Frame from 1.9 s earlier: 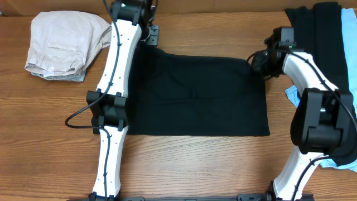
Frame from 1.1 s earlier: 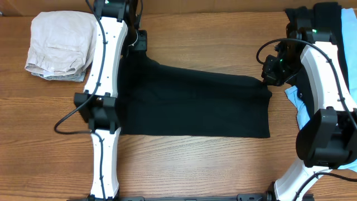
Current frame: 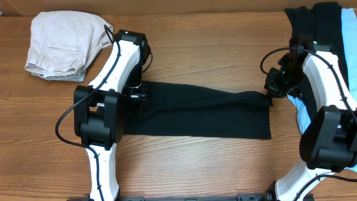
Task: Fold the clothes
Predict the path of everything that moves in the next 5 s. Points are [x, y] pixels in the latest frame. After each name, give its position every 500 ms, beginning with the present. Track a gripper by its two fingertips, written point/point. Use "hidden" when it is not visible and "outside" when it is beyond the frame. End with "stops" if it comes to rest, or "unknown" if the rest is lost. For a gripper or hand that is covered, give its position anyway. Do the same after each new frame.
black garment: [184, 111] [184, 110] [184, 110] [184, 110] [183, 110] [182, 110] [181, 110] [180, 111] [180, 111] [188, 109] [200, 107]
robot's left gripper: [121, 110]/[139, 111] [121, 73]/[149, 73] [128, 85]/[147, 85] [132, 87]/[145, 87] [134, 92]/[134, 92] [115, 86]/[115, 86] [109, 107]/[110, 107] [95, 107]/[121, 104] [87, 73]/[115, 65] [90, 50]/[120, 42] [71, 51]/[101, 42]
robot's right gripper: [267, 96]/[267, 96] [267, 91]/[268, 92] [267, 90]/[268, 91] [267, 91]/[268, 91] [267, 91]/[268, 92] [267, 92]/[268, 92] [266, 98]/[267, 99] [256, 108]/[272, 116] [257, 114]/[272, 121] [261, 115]/[261, 115] [287, 91]/[287, 91]

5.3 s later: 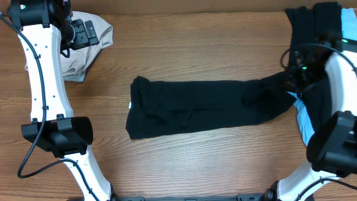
black garment: [208, 106] [194, 106] [187, 106] [186, 106] [186, 106] [186, 106] [187, 106] [183, 107] [169, 105] [167, 99] [177, 99]
robot's left gripper: [62, 53]/[92, 42] [62, 53]/[92, 42] [63, 54]/[92, 42] [108, 73]/[135, 69] [127, 101]/[152, 102] [123, 106]/[143, 110] [134, 102]/[149, 103] [145, 105]/[146, 105] [124, 90]/[124, 90] [139, 78]/[139, 78] [167, 80]/[167, 80]
robot's right gripper: [281, 88]/[281, 88] [227, 90]/[227, 90] [191, 96]/[212, 97] [223, 80]/[247, 89] [225, 81]/[249, 89] [225, 81]/[250, 88] [225, 80]/[250, 88] [231, 82]/[244, 86] [221, 96]/[221, 96] [209, 109]/[209, 109] [209, 111]/[209, 111]

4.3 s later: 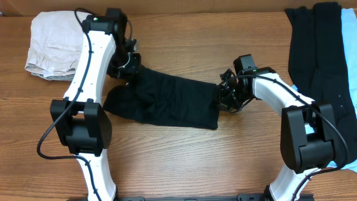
black garment: [163, 99] [174, 99] [184, 99] [189, 100] [189, 102] [189, 103] [205, 101] [228, 88] [247, 72] stops
robot's left gripper: [133, 79]/[133, 79] [157, 79]/[157, 79] [191, 83]/[192, 83] [200, 82]/[212, 84] [165, 52]/[192, 50] [112, 46]/[137, 36] [108, 46]/[134, 37] [106, 46]/[132, 37] stops
robot's right gripper: [211, 108]/[211, 108] [209, 112]/[209, 112] [208, 111]/[208, 111] [214, 106]/[214, 106] [217, 84]/[226, 89] [189, 101]/[202, 103] [203, 107]/[203, 107] [232, 87]/[232, 87] [252, 63]/[252, 63] [263, 64]/[283, 74] [257, 75]/[271, 82]

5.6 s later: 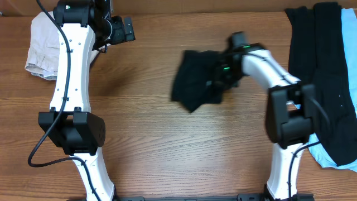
black garment: [199, 79] [186, 83] [180, 85] [180, 85] [180, 85] [180, 85] [180, 85] [179, 85] [179, 84] [167, 82] [152, 79]
robot's left gripper: [104, 44]/[131, 35] [104, 46]/[131, 38] [126, 56]/[154, 52] [151, 55]/[171, 63] [164, 59]/[177, 66] [161, 65]/[171, 67] [164, 61]/[173, 63] [163, 77]/[171, 78] [171, 91]/[171, 91] [150, 85]/[154, 85] [139, 58]/[158, 61]
robot's right gripper: [212, 85]/[213, 85] [186, 71]/[193, 72] [196, 69]/[211, 71] [196, 91]/[204, 93] [188, 95]/[195, 97] [206, 86]/[209, 86] [193, 78]/[209, 82] [199, 75]/[217, 80] [224, 71]/[241, 79] stops

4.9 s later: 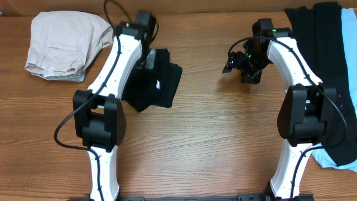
black garment: [152, 79] [152, 79] [157, 80] [158, 79] [147, 70] [93, 34] [54, 13] [44, 17] [57, 29] [69, 35] [69, 34]
robot's left gripper: [131, 64]/[147, 66] [151, 75]/[172, 79] [162, 81]/[182, 87] [173, 82]/[174, 82] [161, 64]/[162, 64] outside outside [42, 12]/[43, 12] [58, 25]/[76, 29] [58, 19]/[85, 13] [41, 37]/[67, 28]
robot's right gripper: [224, 73]/[241, 81] [223, 73]/[242, 82] [223, 74]/[242, 82] [223, 73]/[242, 82] [223, 74]/[243, 83] [223, 77]/[243, 86] [221, 80]/[241, 89] [214, 81]/[237, 90] stops

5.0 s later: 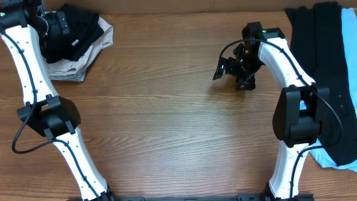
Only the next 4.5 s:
robot's left gripper: [41, 37]/[67, 28] [60, 37]/[85, 34] [58, 39]/[82, 36] outside outside outside stops
robot's right gripper: [214, 80]/[236, 89] [214, 80]/[236, 89] [214, 78]/[237, 88] [244, 17]/[274, 25] [285, 21]/[325, 24] [291, 37]/[334, 32] [292, 36]/[341, 30] [263, 92]/[299, 86] [245, 120]/[274, 112] [245, 119]/[274, 111]

